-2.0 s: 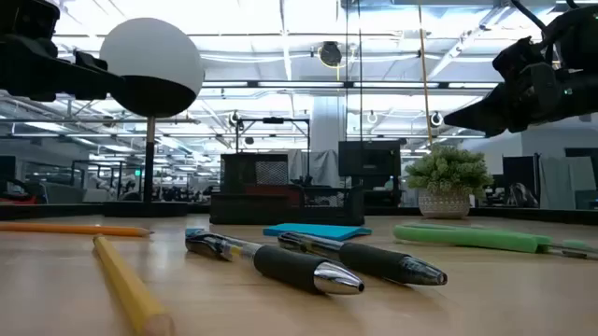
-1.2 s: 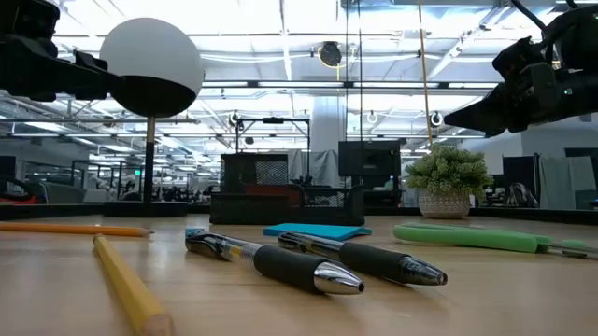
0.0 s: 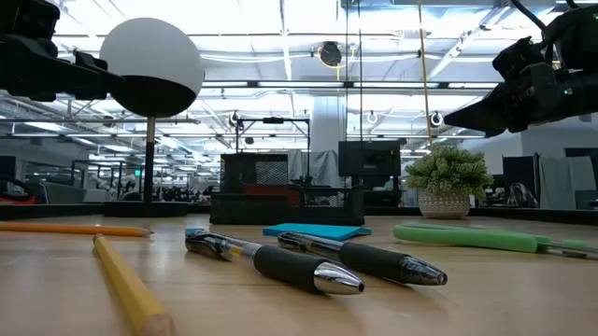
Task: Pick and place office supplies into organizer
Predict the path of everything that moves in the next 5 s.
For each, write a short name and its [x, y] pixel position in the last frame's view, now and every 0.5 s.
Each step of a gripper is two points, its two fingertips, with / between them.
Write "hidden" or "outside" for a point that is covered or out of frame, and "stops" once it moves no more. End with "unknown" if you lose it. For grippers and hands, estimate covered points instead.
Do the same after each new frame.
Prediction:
robot's left gripper: [123, 82]/[97, 79] [123, 82]/[97, 79] [123, 82]/[97, 79] [123, 82]/[97, 79] [123, 82]/[97, 79] [123, 82]/[97, 79] [123, 82]/[97, 79] [123, 82]/[97, 79] [127, 70]/[103, 64] [127, 63]/[104, 56] [128, 55]/[105, 43]

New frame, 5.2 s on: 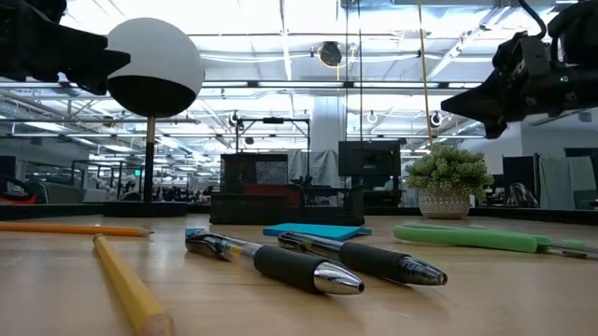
robot's left gripper: [129, 57]/[107, 43] [141, 50]/[129, 30] [143, 45]/[136, 25] [138, 8]/outside outside outside outside outside outside outside outside
robot's right gripper: [442, 114]/[442, 114] [440, 81]/[440, 81] [445, 54]/[445, 54] [453, 1]/[453, 1] outside outside outside outside [445, 39]/[445, 39] [457, 100]/[445, 100] [457, 135]/[429, 133]

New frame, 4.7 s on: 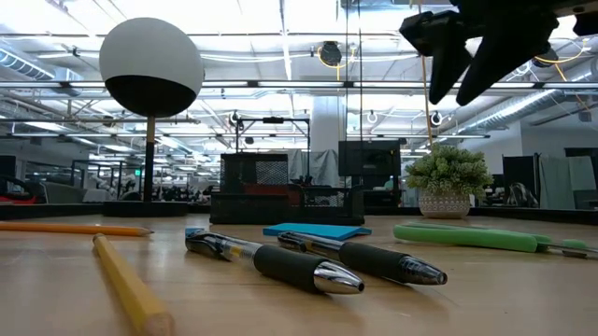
green-handled scissors: [495, 239] [495, 239] [495, 239] [495, 239] [495, 239] [497, 239] [507, 239] [509, 237] [476, 211] [434, 179] [392, 147]
robot's right gripper: [451, 104]/[427, 103] [467, 178]/[434, 171] [435, 218]/[409, 208] [423, 218]/[398, 208] [428, 230]/[404, 219] [431, 243]/[407, 231] [426, 241]/[421, 239] [421, 240]/[418, 238] [400, 206]/[399, 206] [369, 158]/[368, 157] [333, 118]/[332, 118]

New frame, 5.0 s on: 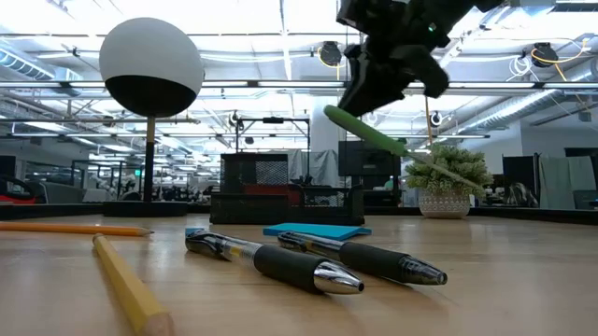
green-handled scissors: [392, 147] [338, 120] [306, 91] [290, 61] [287, 60] [282, 69] [276, 91] [272, 121] [269, 135] [266, 137] [263, 139]
robot's right gripper: [333, 118]/[332, 118] [303, 85]/[303, 85] [295, 55]/[295, 54] [293, 30]/[294, 30] [297, 33]/[297, 32] [291, 39]/[292, 39] [284, 58]/[285, 57] [277, 86]/[278, 86] [273, 111]/[274, 110] [273, 107]/[273, 106] [267, 106]/[268, 105]

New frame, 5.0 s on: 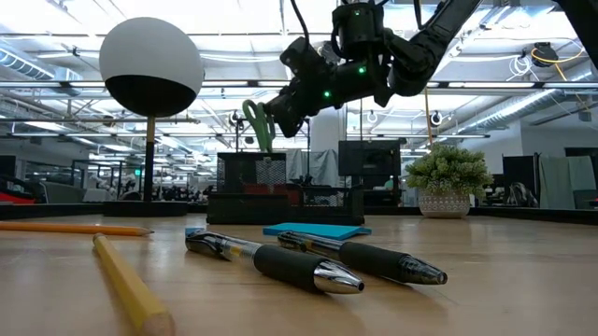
green-handled scissors: [263, 139] [259, 141] [246, 148] [238, 150] [231, 151] stops
robot's right gripper: [267, 106]/[268, 105] [266, 109]/[272, 103] [265, 110]/[276, 98] [263, 109]/[273, 96] [263, 92]/[275, 78] [291, 50]/[301, 47] [299, 17]/[306, 20] [317, 33]/[312, 36] [334, 71]/[323, 76] [344, 78]/[325, 77] [341, 131]/[314, 124]

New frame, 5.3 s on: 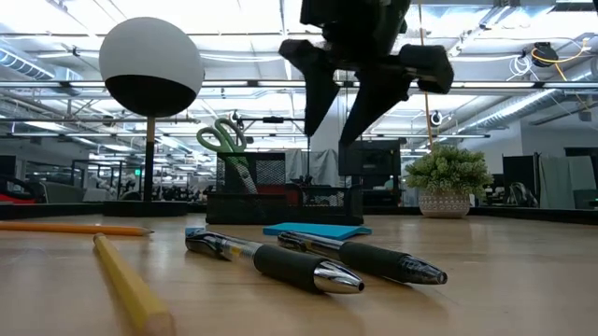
robot's right gripper: [337, 148]/[307, 138] [341, 169]/[305, 163] [334, 178]/[296, 172] [330, 202]/[294, 195] [323, 205]/[289, 197] [338, 209]/[284, 196] [346, 210]/[286, 196] [334, 215]/[280, 196] [352, 236]/[299, 214] [355, 234]/[299, 212] [352, 223]/[296, 201]

